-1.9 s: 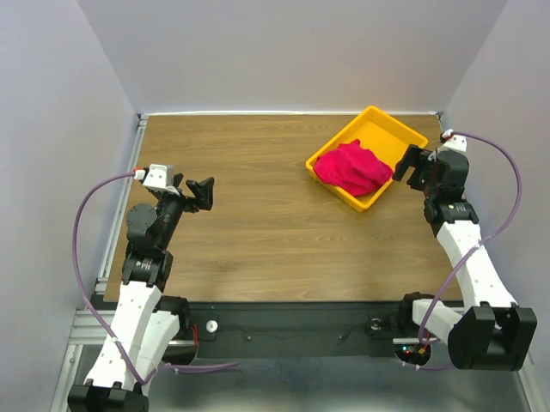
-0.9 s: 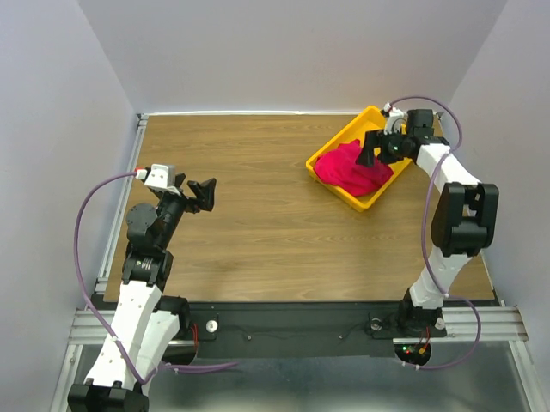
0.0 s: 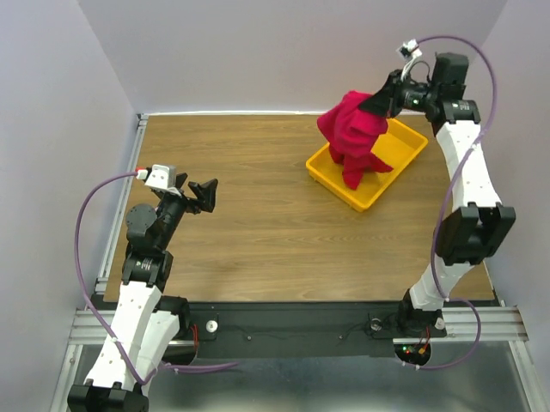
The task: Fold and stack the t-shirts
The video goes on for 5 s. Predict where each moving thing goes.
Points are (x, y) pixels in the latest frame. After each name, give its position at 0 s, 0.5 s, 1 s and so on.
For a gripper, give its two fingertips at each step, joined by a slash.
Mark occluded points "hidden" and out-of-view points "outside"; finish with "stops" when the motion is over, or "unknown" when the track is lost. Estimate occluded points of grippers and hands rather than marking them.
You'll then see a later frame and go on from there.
red t-shirt: (353, 136) (342, 155) (312, 203) (295, 233) stops
yellow plastic bin: (367, 158) (367, 158) (367, 158) (367, 158) (367, 158) (367, 158) (361, 160) (420, 181) stops
robot's left gripper: (186, 173)/(215, 178) (183, 172)/(212, 177) (180, 171)/(210, 176) (191, 172)/(219, 179) (198, 175)/(225, 183) stops
robot's right gripper: (359, 104)/(359, 104) (362, 91)/(362, 91) (296, 179)/(297, 175) (335, 171)/(354, 159) (338, 188)/(355, 175) (325, 194)/(334, 182) (347, 203)/(348, 201) (401, 227)/(404, 220) (397, 210)/(415, 188) (381, 177)/(407, 176) (375, 177)/(393, 180)

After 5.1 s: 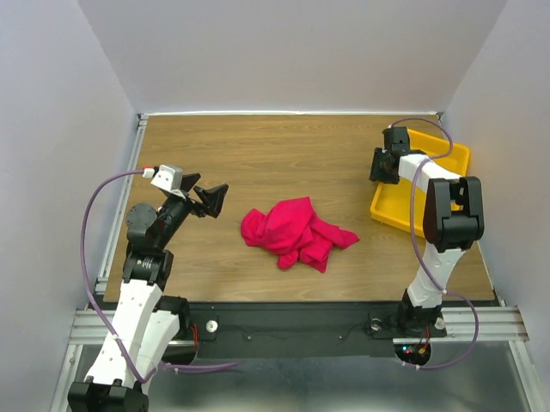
red t-shirt: (295, 233) (295, 233) (295, 233) (295, 233) (295, 233) (295, 233) (295, 233) (295, 233) (293, 229) (291, 222) (283, 208)
yellow plastic bin: (421, 184) (422, 179) (420, 168) (426, 154) (431, 155) stops
robot's left gripper: (200, 174)/(226, 184) (200, 174)/(226, 184) (200, 173)/(226, 184) (200, 173)/(226, 184) (200, 174)/(226, 184) (223, 187)/(244, 195) (260, 223)/(279, 231) (274, 223)/(274, 223) (266, 205)/(266, 205) (251, 194)/(251, 194) (225, 180)/(225, 180)
robot's right gripper: (377, 179)/(387, 181) (385, 184)/(388, 184) (390, 179)/(393, 179) (394, 168)/(396, 167) (395, 168)/(411, 165) (379, 149)/(405, 138) (342, 218)/(351, 200) (342, 227)/(350, 211) (328, 237)/(334, 226) (334, 212)/(334, 212) (347, 159)/(347, 159)

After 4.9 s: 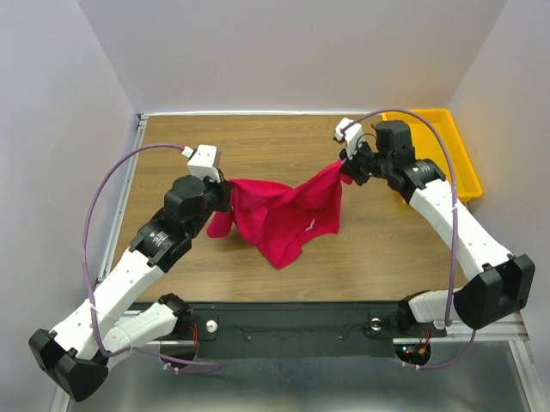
red t-shirt: (283, 212) (285, 194) (315, 184) (309, 193) (287, 213) (261, 221) (253, 221) stops
robot's left gripper: (231, 182)/(231, 182) (211, 175)/(211, 175) (240, 182)/(240, 182) (238, 184)/(238, 184) (246, 206)/(246, 206) (196, 204)/(203, 199) (200, 189)/(221, 181) (270, 231)/(292, 233) (285, 241)/(301, 246) (288, 245)/(288, 245) (288, 238)/(306, 243)
robot's right gripper: (341, 168)/(341, 168) (365, 144)/(365, 144) (381, 117)/(381, 117) (409, 93)/(409, 93) (328, 115)/(328, 115) (268, 161)/(279, 151) (299, 187)/(311, 173) (311, 217)/(323, 208) (317, 210)/(330, 203) (314, 211)/(327, 206) (308, 212)/(319, 210)

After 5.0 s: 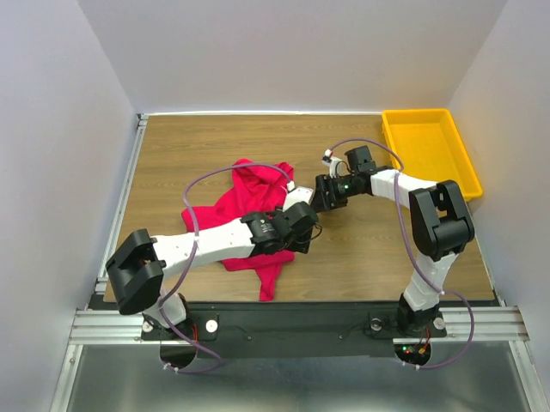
red t-shirt: (252, 221) (252, 221) (252, 221) (251, 221) (255, 221) (253, 217) (279, 211) (286, 218) stops
robot's left gripper: (288, 238)/(306, 243) (286, 257)/(304, 265) (284, 253)/(291, 257) (285, 246)/(285, 246) (244, 212)/(244, 212) (183, 185)/(183, 185) (151, 162)/(151, 162) (168, 168)/(168, 168) (175, 174)/(175, 174) (176, 177)/(176, 177) (177, 179)/(177, 179)
robot's right gripper: (308, 212)/(319, 210) (307, 211)/(318, 209) (307, 211)/(318, 210) (306, 213)/(317, 212) (299, 208)/(308, 208) (308, 214)/(308, 214) (357, 231)/(357, 231) (348, 202)/(361, 186) (317, 177)/(325, 168) (307, 182)/(316, 180) (305, 189)/(309, 188)

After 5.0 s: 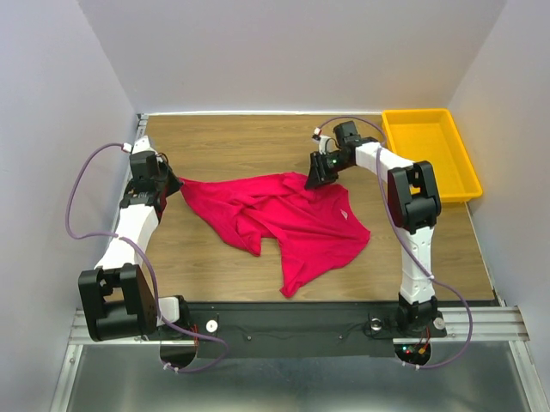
red t-shirt: (287, 219) (285, 213) (285, 205) (286, 194) (288, 196) (288, 196) (288, 196) (287, 196) (291, 199) (294, 202) (291, 205)
robot's left gripper: (177, 179)/(177, 179) (175, 178)/(175, 178) (175, 150)/(175, 150) (178, 130)/(184, 126) (173, 151)/(193, 139) (221, 235)/(239, 223) (230, 232)/(237, 228) (231, 227)/(231, 227) (214, 226)/(214, 226) (180, 227)/(180, 227) (169, 239)/(182, 223)
robot's right gripper: (305, 189)/(309, 188) (307, 169)/(307, 169) (318, 125)/(318, 125) (321, 122)/(332, 118) (322, 162)/(340, 144) (339, 230)/(353, 214) (343, 230)/(358, 219) (347, 241)/(356, 233) (358, 237)/(358, 237) (383, 220)/(383, 220) (379, 214)/(391, 204)

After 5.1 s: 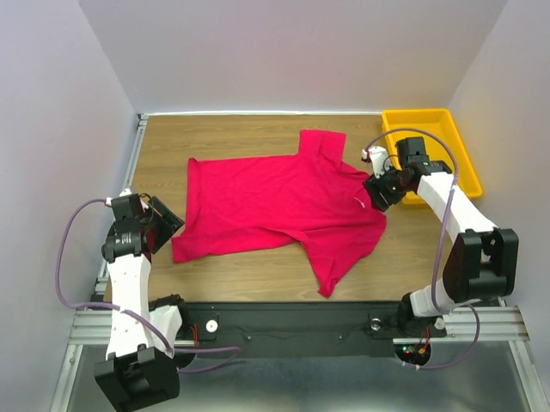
red t-shirt: (290, 205) (290, 205) (290, 205) (289, 212) (290, 231) (290, 231) (290, 231) (290, 230) (287, 225) (282, 218) (279, 218)
robot's left gripper: (167, 237)/(182, 222) (162, 215)/(179, 201) (163, 213)/(180, 200) (166, 212)/(182, 200) (173, 217)/(188, 204) (196, 196)/(213, 188) (191, 181)/(208, 175) (195, 178)/(203, 175) (190, 162)/(190, 162) (179, 168)/(193, 164) (170, 156)/(185, 150)
robot's right gripper: (372, 207)/(384, 196) (307, 257)/(309, 244) (308, 252)/(308, 250) (315, 274)/(315, 274) (328, 281)/(324, 271) (337, 191)/(344, 185) (344, 162)/(354, 160) (340, 168)/(346, 168) (347, 148)/(347, 148) (343, 155)/(354, 153) (347, 131)/(359, 130)

